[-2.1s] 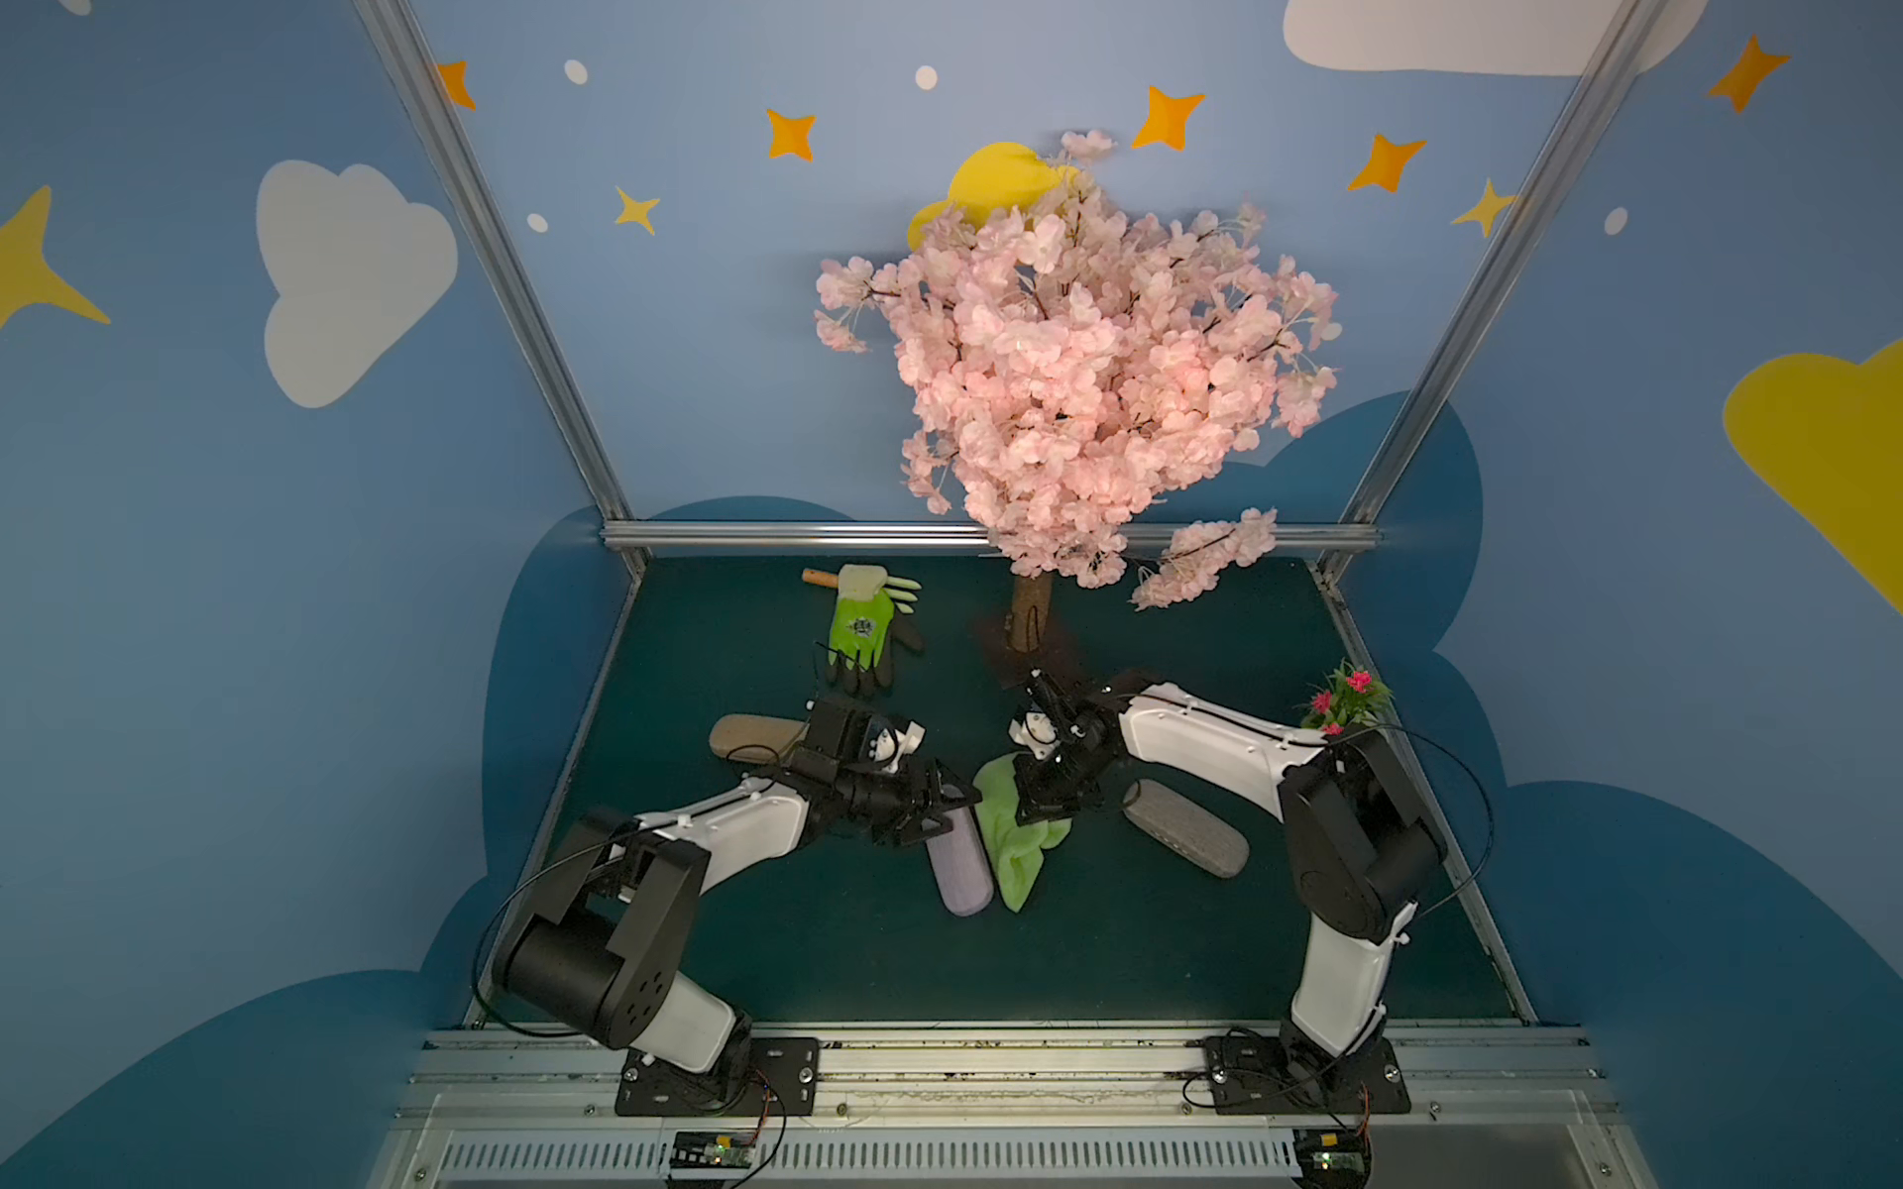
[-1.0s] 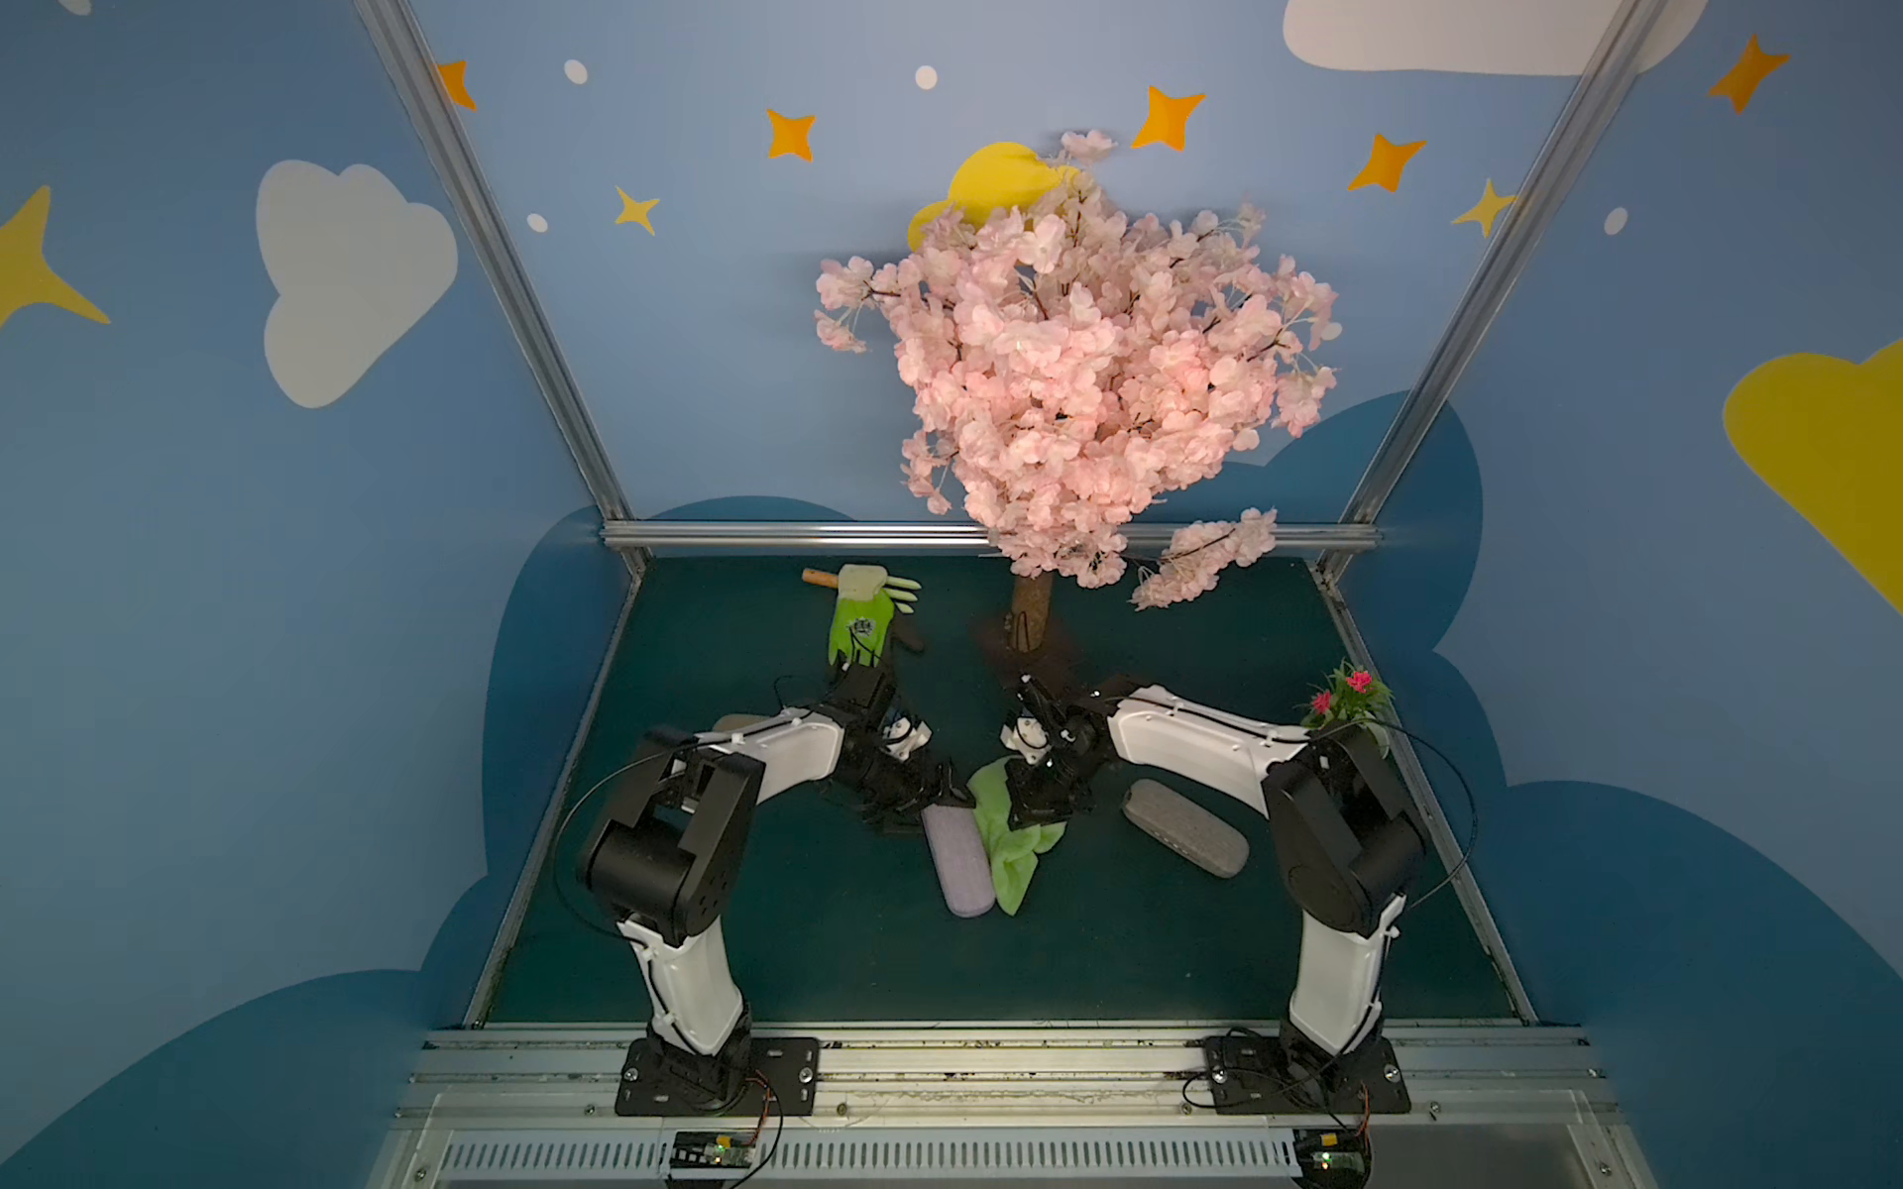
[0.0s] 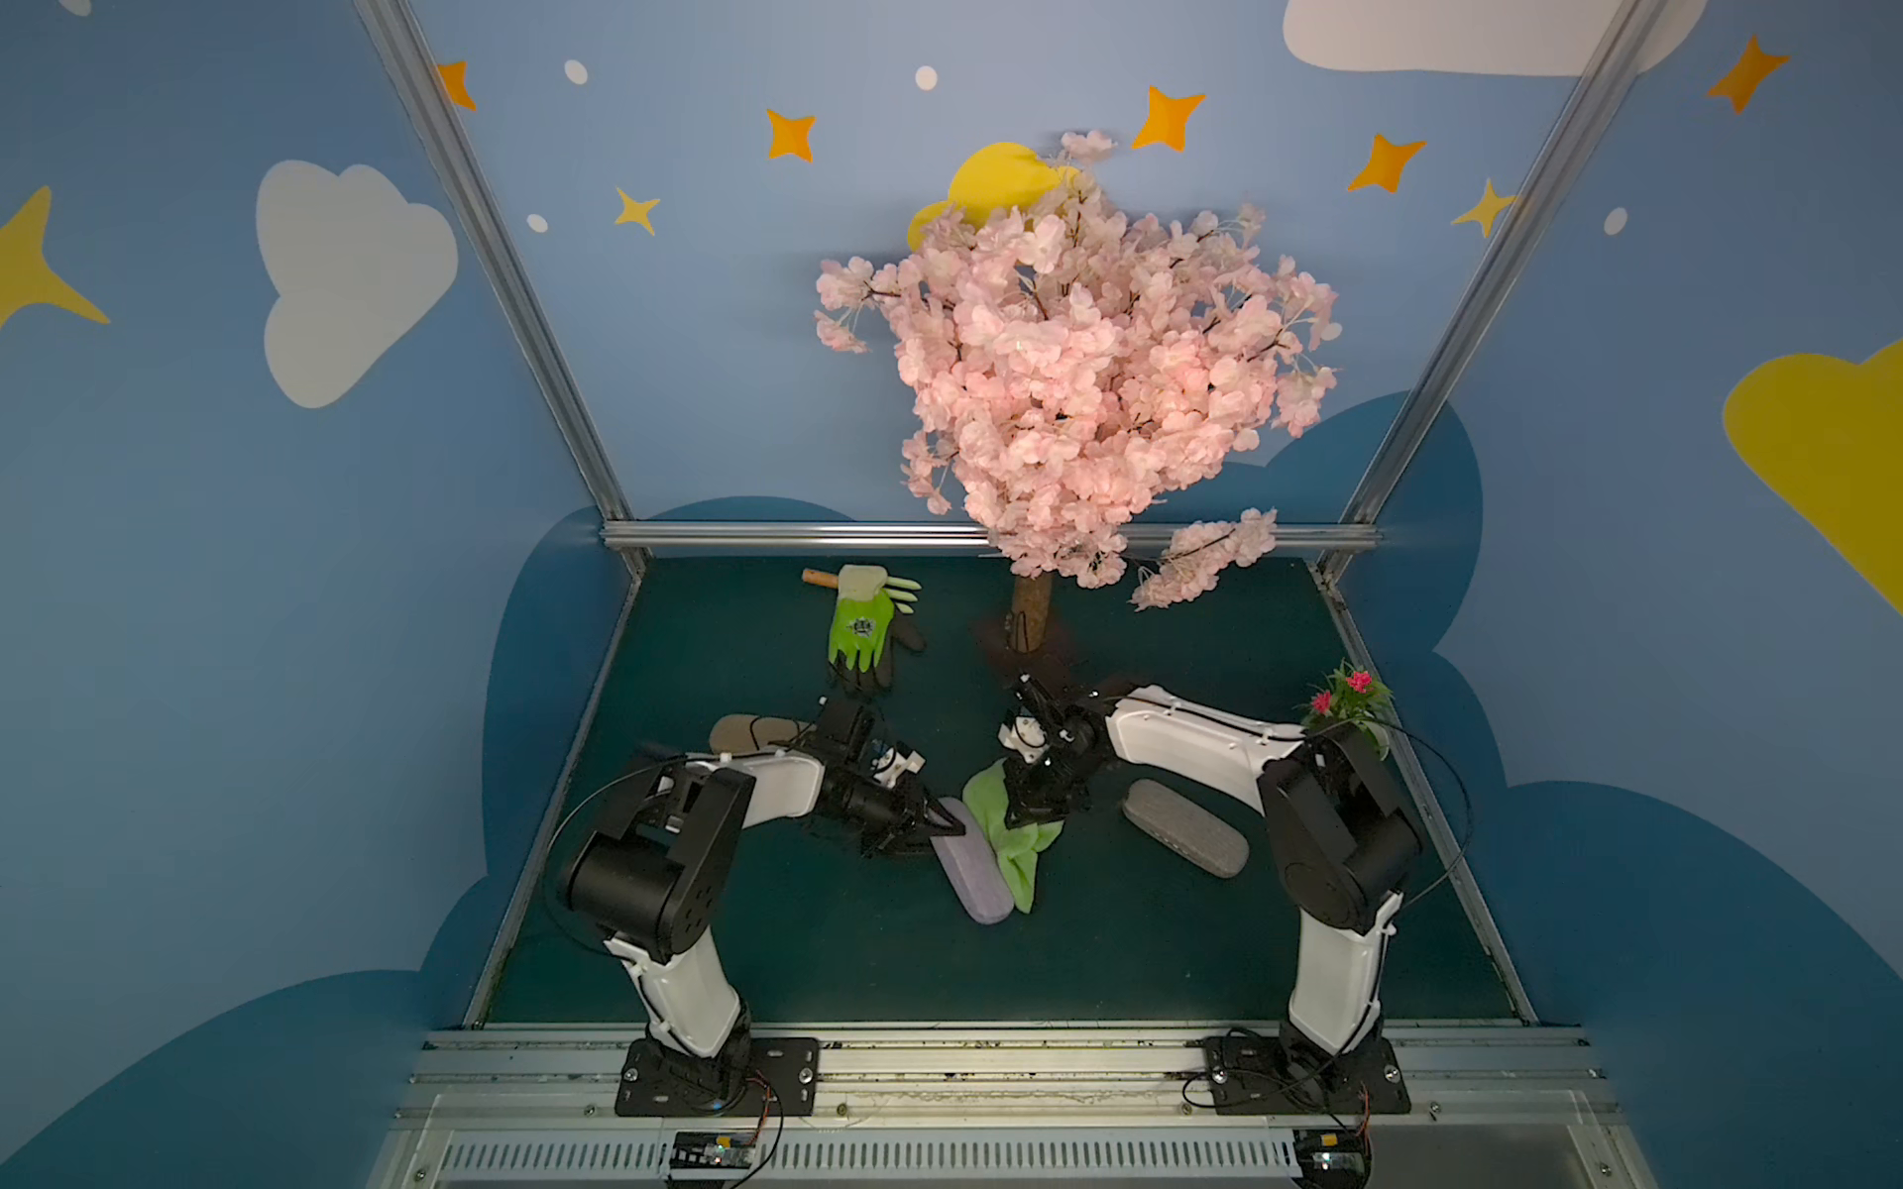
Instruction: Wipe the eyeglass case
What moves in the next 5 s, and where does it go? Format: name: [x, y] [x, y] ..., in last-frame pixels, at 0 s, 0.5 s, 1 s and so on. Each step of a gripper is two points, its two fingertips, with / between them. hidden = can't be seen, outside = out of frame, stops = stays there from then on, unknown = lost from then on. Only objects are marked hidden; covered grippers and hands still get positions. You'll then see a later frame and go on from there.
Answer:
lavender eyeglass case: [969, 859] [972, 788] [937, 699] [957, 684] [966, 704] [1006, 729] [983, 735] [978, 740] [974, 731] [963, 704] [951, 692]
green cloth: [1014, 832] [984, 728] [999, 770] [978, 672] [1044, 734] [995, 682] [1035, 728] [985, 694] [1059, 706] [1061, 727] [994, 673]
left gripper: [966, 826]/[934, 847] [948, 752]/[948, 776] [940, 690]/[922, 716] [937, 696]/[931, 716] [969, 702]/[955, 725] [988, 737]/[975, 761] [989, 727]/[975, 751] [985, 733]/[972, 757] [982, 718]/[968, 742] [966, 687]/[954, 711] [953, 679]/[944, 703]
right gripper: [1008, 823]/[1020, 826] [993, 731]/[999, 743] [1017, 770]/[1020, 785] [975, 684]/[978, 696] [1067, 731]/[1070, 743] [985, 685]/[988, 697] [1038, 724]/[1041, 736] [970, 715]/[973, 726] [1054, 703]/[1057, 715] [1058, 717]/[1061, 729] [975, 685]/[978, 697]

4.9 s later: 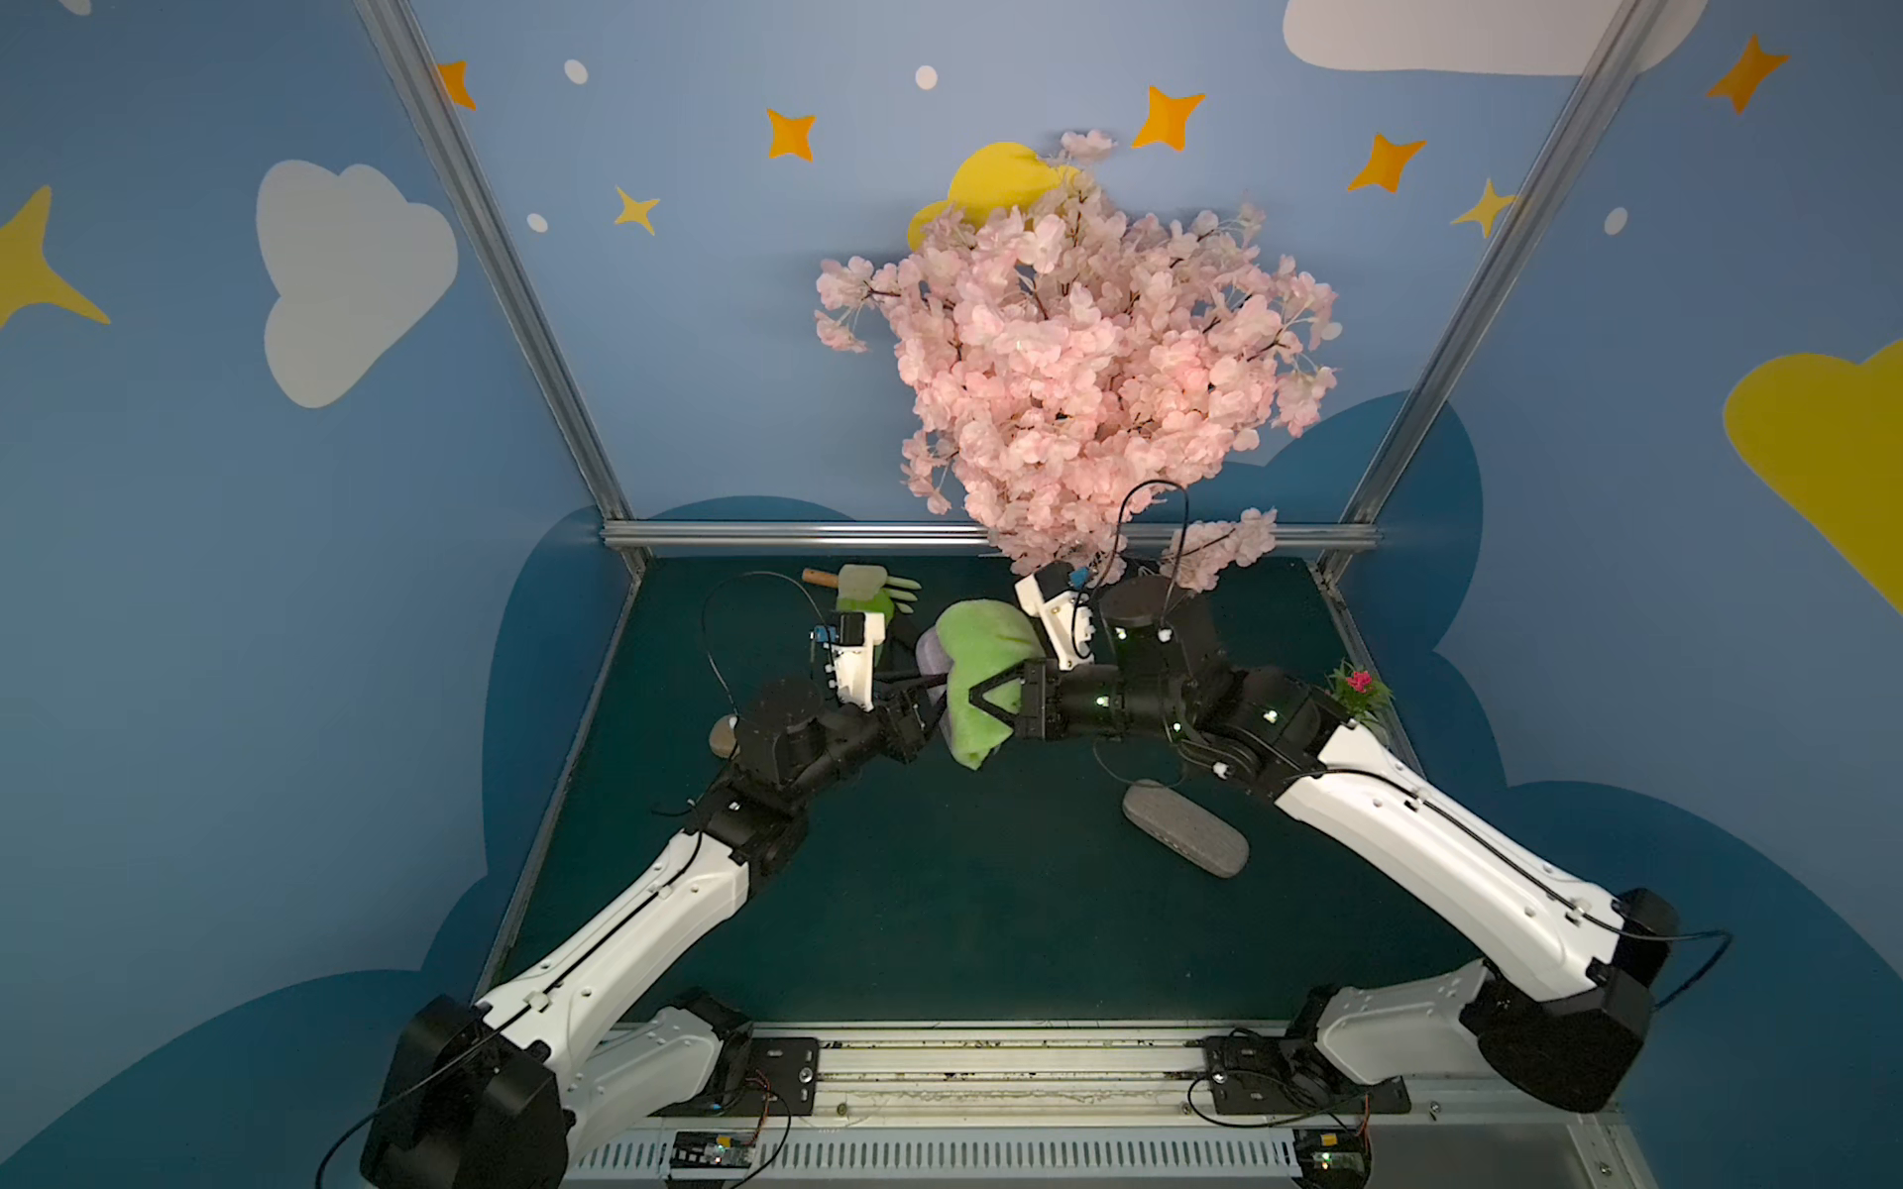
lavender eyeglass case: [955, 693] [938, 688] [937, 693] [946, 687] [948, 693] [964, 713] [976, 718] stops
green cloth: [990, 675] [1007, 664] [957, 719] [999, 651] [1038, 749] [995, 722] [1018, 727] [983, 666] [1064, 699] [1074, 723] [1049, 721]
left gripper: [957, 681]/[948, 704] [934, 670]/[925, 698] [925, 678]/[919, 704] [940, 666]/[928, 696] [943, 675]/[931, 702] [963, 697]/[951, 722] [974, 699]/[962, 725] stops
right gripper: [969, 687]/[972, 699] [997, 678]/[1000, 690] [966, 731]/[969, 743] [990, 672]/[993, 684] [1047, 752]/[1050, 764] [995, 728]/[998, 739] [1035, 731]/[1038, 742] [992, 670]/[995, 682] [1062, 697]/[1065, 709] [1084, 726]/[1087, 737] [1066, 733]/[1069, 745]

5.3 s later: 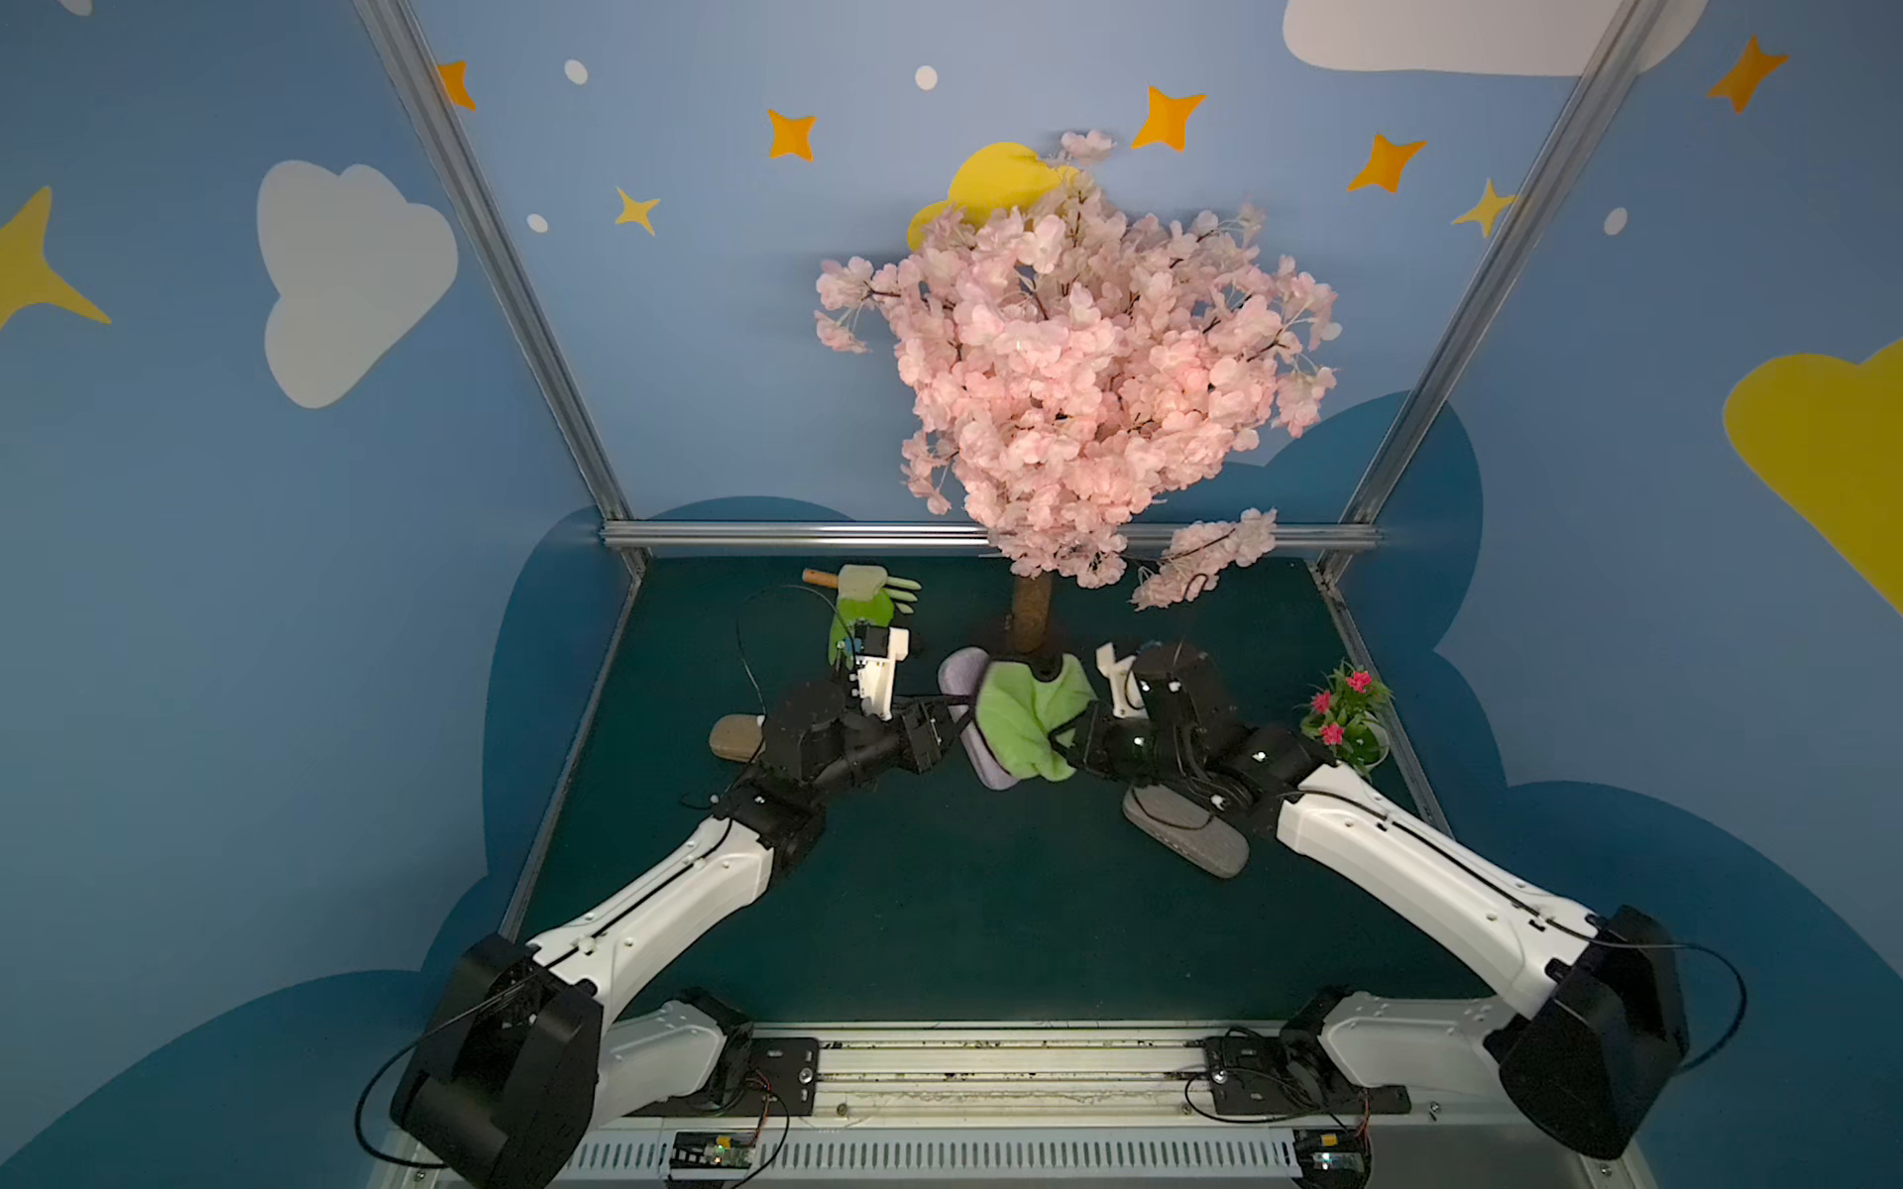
lavender eyeglass case: [981, 719] [981, 706] [970, 699] [949, 661] [946, 663] [948, 676] [973, 697] [972, 688] [968, 676] [982, 677] [1004, 700]
green cloth: [1029, 716] [1023, 716] [1018, 716] [972, 691] [1000, 699] [1016, 728] [988, 706] [1000, 719] [1030, 739] [1046, 731] [1023, 716]
left gripper: [978, 702]/[966, 725] [973, 690]/[961, 715] [961, 681]/[949, 706] [940, 651]/[931, 676] [939, 640]/[925, 664] [940, 655]/[925, 677] [959, 682]/[948, 703] [962, 680]/[949, 700] [963, 671]/[948, 691] [976, 674]/[961, 694] [993, 691]/[981, 710]
right gripper: [1050, 734]/[1053, 746] [1013, 720]/[1018, 732] [1007, 718]/[1010, 729] [975, 699]/[978, 710] [1006, 708]/[1009, 720] [1030, 733]/[1033, 745] [997, 706]/[1000, 718] [1013, 715]/[1016, 726] [1051, 731]/[1054, 743] [1069, 721]/[1072, 732] [1035, 706]/[1038, 718]

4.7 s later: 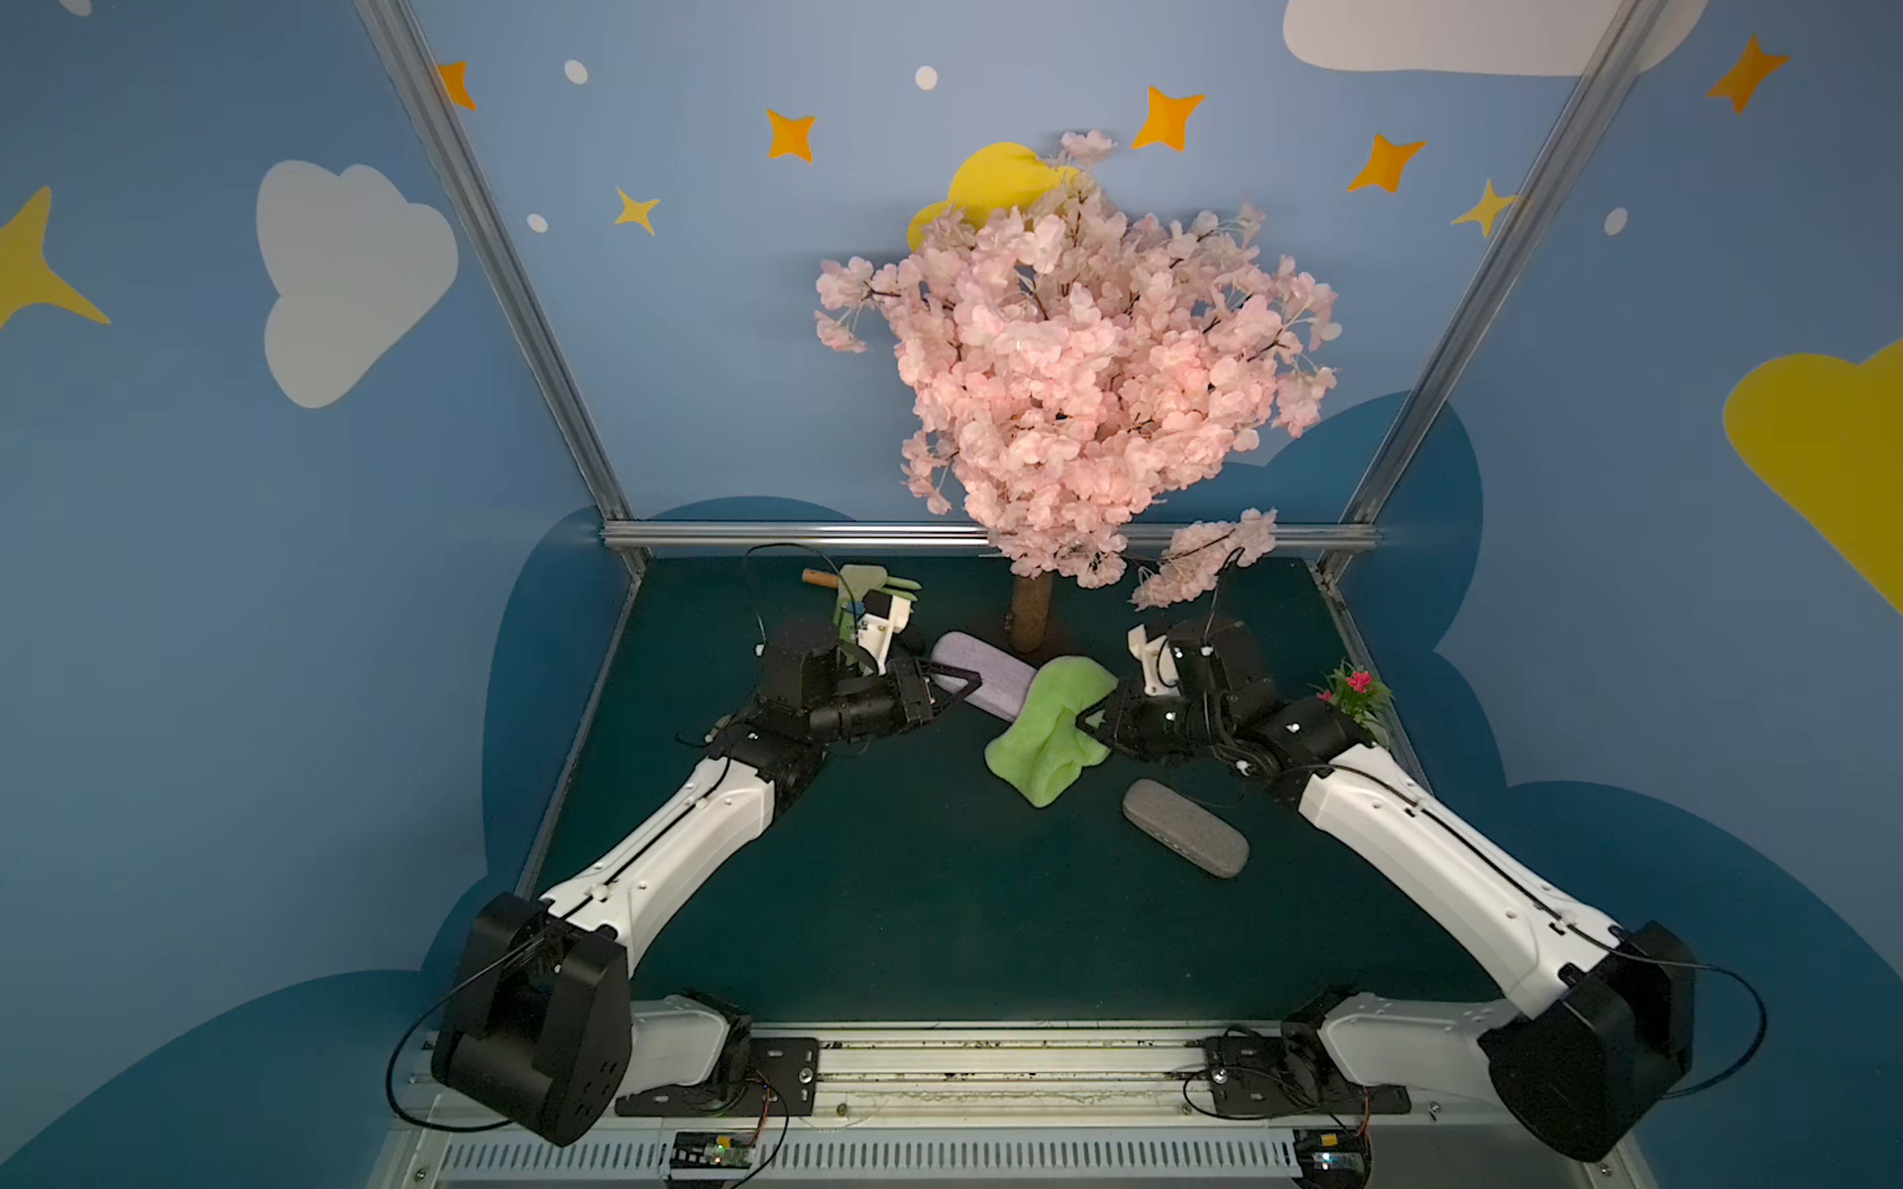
lavender eyeglass case: [987, 678] [1014, 715] [1015, 691] [1014, 729] [990, 754] [989, 756] [984, 773] [977, 795] [980, 811] [1000, 818] [1011, 820]
green cloth: [1053, 728] [1003, 708] [1050, 716] [1003, 719] [1032, 736] [1063, 731] [1067, 733] [1067, 739] [1067, 738] [1065, 725] [1093, 714]
left gripper: [981, 675]/[966, 696] [1001, 702]/[991, 720] [1007, 693]/[994, 713] [1006, 735]/[993, 756] [1007, 734]/[991, 755] [1010, 731]/[993, 752] [1007, 749]/[988, 771] [1002, 771]/[982, 794] [996, 778]/[973, 807] [988, 762]/[960, 804] [979, 784]/[965, 822]
right gripper: [1076, 716]/[1079, 728] [1007, 699]/[1010, 711] [1069, 703]/[1072, 715] [1000, 702]/[1003, 714] [1035, 725]/[1038, 737] [1069, 719]/[1072, 731] [1071, 722]/[1074, 734] [1069, 730]/[1072, 742] [1067, 730]/[1070, 741] [1067, 718]/[1070, 730] [1103, 710]/[1106, 719]

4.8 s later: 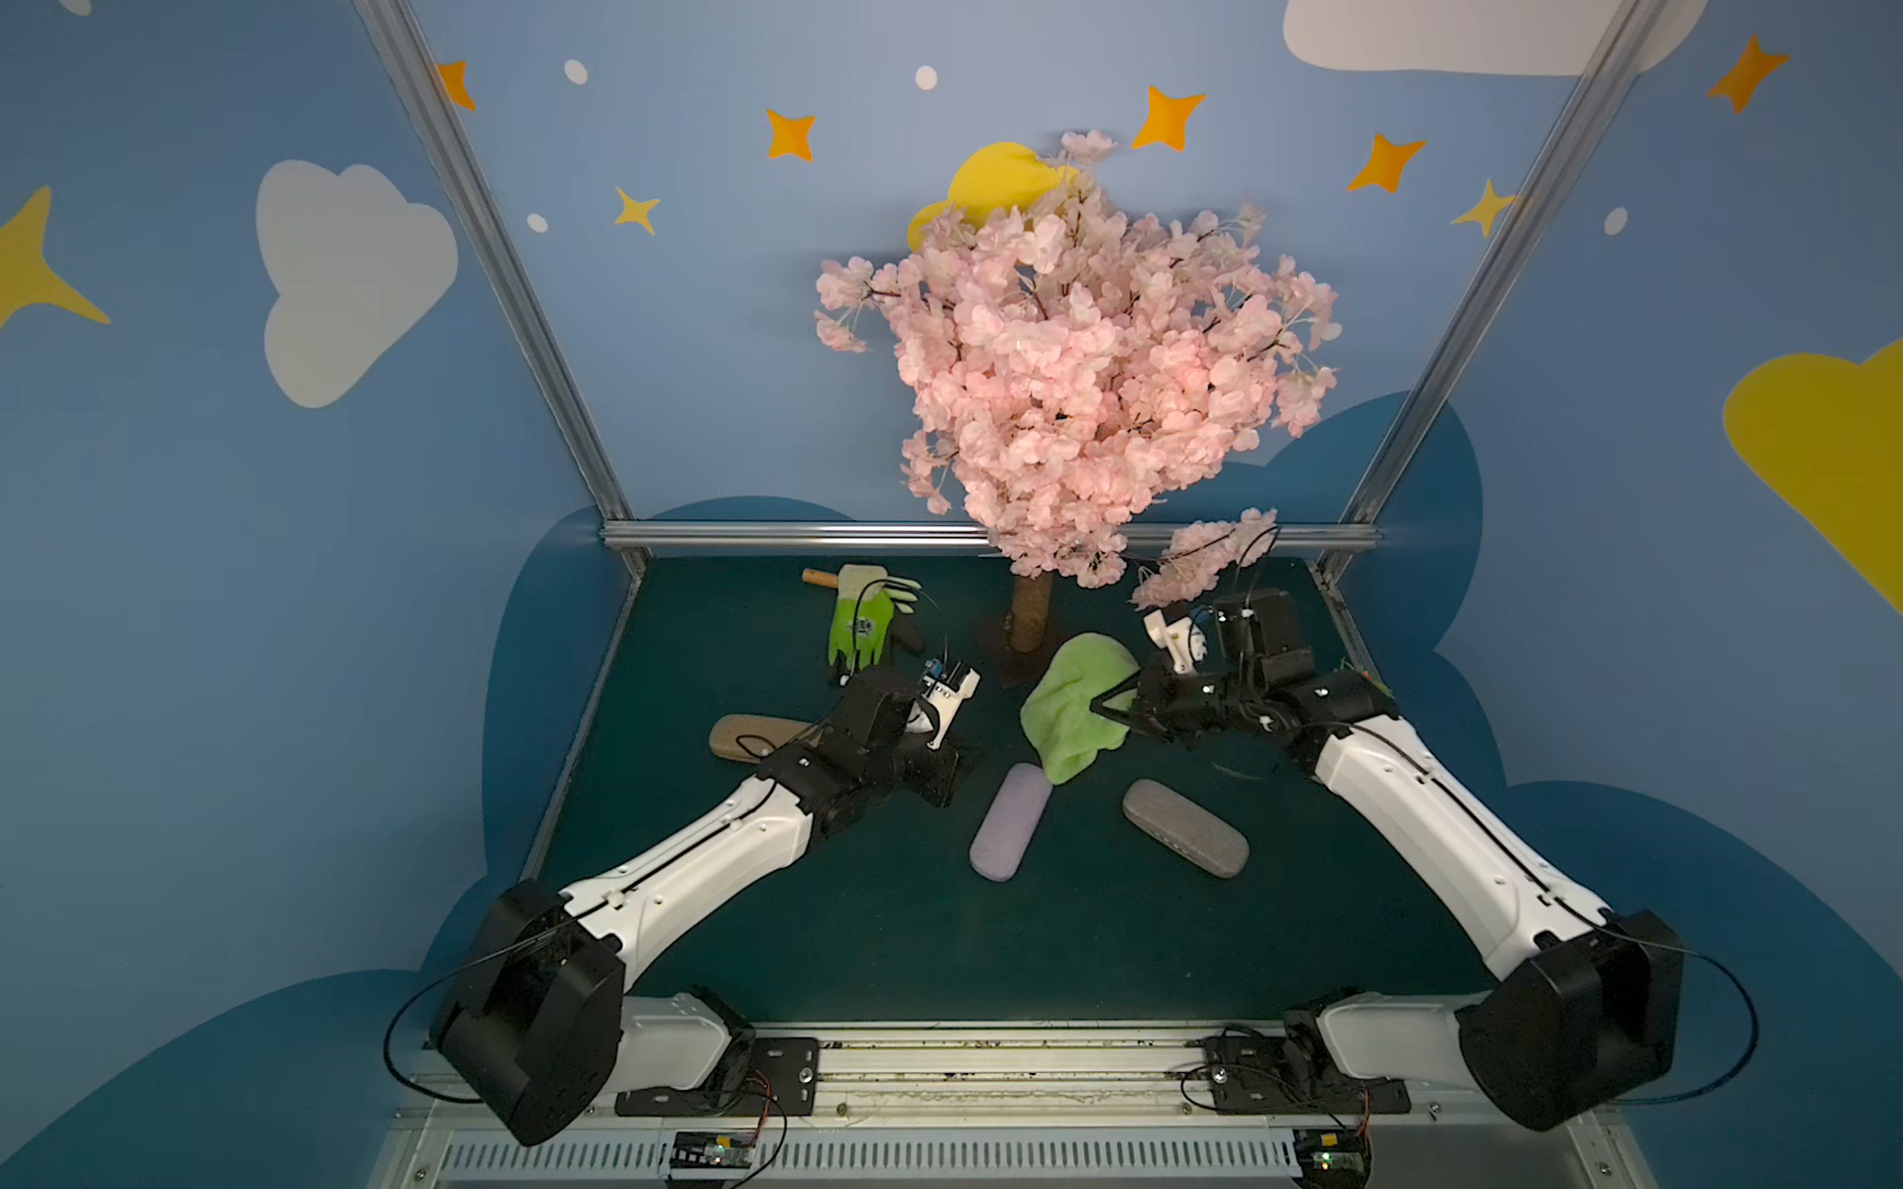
lavender eyeglass case: [1011, 820] [1011, 820] [1011, 820] [1011, 820] [1005, 817] [999, 792] [998, 784] [996, 787] [992, 774] [991, 757] [993, 749]
green cloth: [1076, 704] [1118, 728] [1106, 737] [1106, 737] [1106, 743] [1030, 758] [1037, 734] [1021, 740] [987, 751] [1013, 726] [1005, 734]
left gripper: [969, 761]/[948, 803] [993, 817]/[990, 850] [1026, 820]/[1011, 871] [1041, 832]/[1008, 871] [1020, 826]/[981, 865] [1013, 801]/[983, 829] [1009, 800]/[981, 816] [1006, 804]/[978, 821] [1004, 791]/[977, 811] [1001, 779]/[974, 797] [999, 773]/[972, 791]
right gripper: [1091, 702]/[1094, 710] [1121, 722]/[1124, 731] [1112, 731]/[1115, 740] [1109, 731]/[1112, 740] [1109, 737]/[1112, 746] [1026, 761]/[1031, 772] [1027, 736]/[1031, 748] [1017, 737]/[1022, 748] [990, 752]/[996, 764] [1013, 732]/[1018, 744] [993, 737]/[996, 749]

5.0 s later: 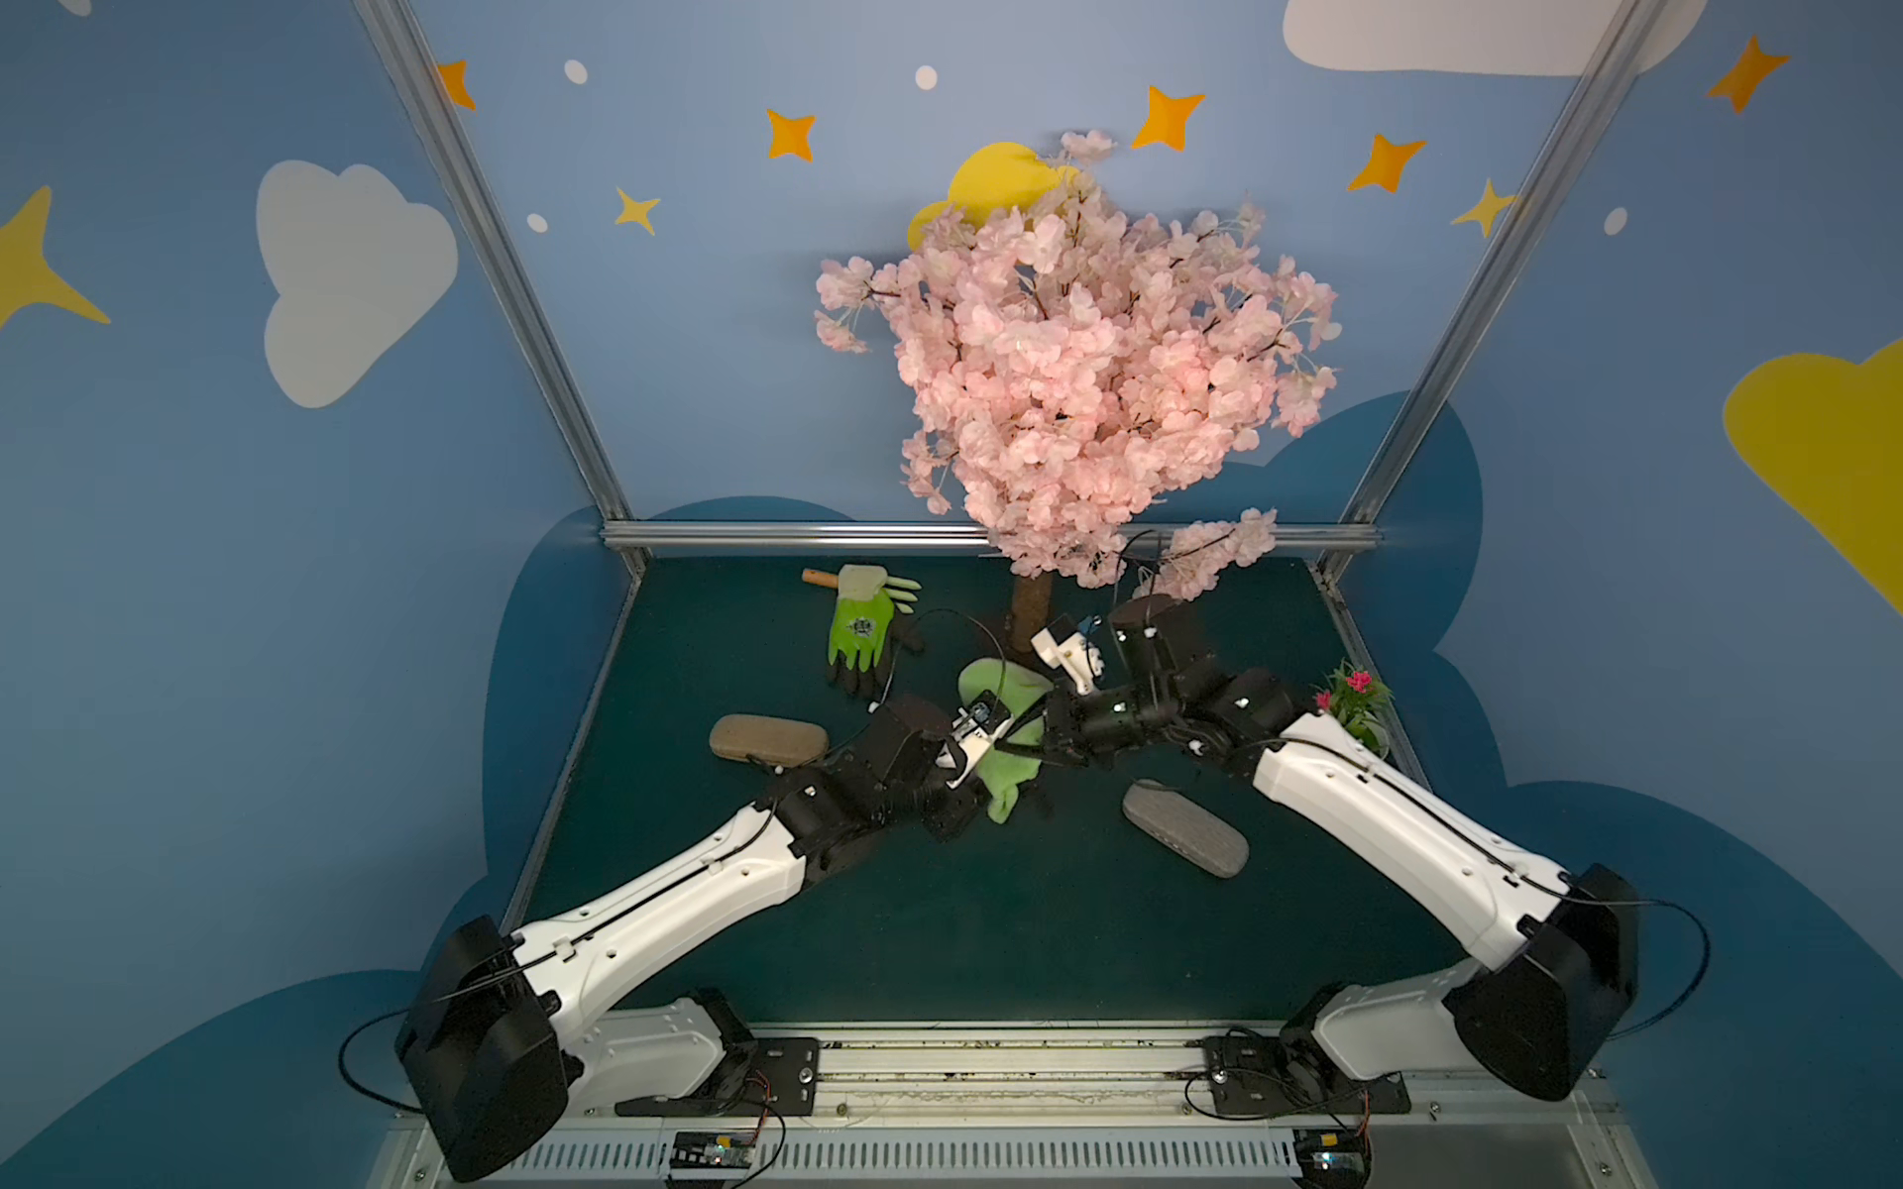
lavender eyeglass case: [993, 749] [996, 743] [1002, 738] [1006, 743] [1009, 745] [1007, 744] [1006, 747] [1002, 721] [981, 689] [960, 657] [1002, 703]
green cloth: [1005, 734] [1079, 704] [1083, 693] [1053, 709] [1057, 706] [1068, 707] [1061, 709] [1089, 668] [1038, 704] [987, 740] [1078, 672]
left gripper: [999, 773]/[972, 791] [996, 767]/[969, 782] [1002, 761]/[984, 778] [1005, 764]/[993, 782] [1008, 764]/[996, 782] [1009, 764]/[994, 783] [1004, 773]/[984, 790] [997, 760]/[975, 775] [983, 728]/[966, 750] [969, 696]/[957, 725] [1003, 732]/[989, 748]
right gripper: [993, 737]/[996, 749] [1076, 699]/[1079, 710] [1082, 689]/[1085, 701] [1047, 710]/[1050, 722] [1050, 709]/[1053, 721] [1063, 710]/[1066, 722] [1052, 716]/[1055, 728] [1079, 667]/[1082, 679] [1027, 693]/[1030, 705] [975, 719]/[978, 731] [1066, 659]/[1069, 671]

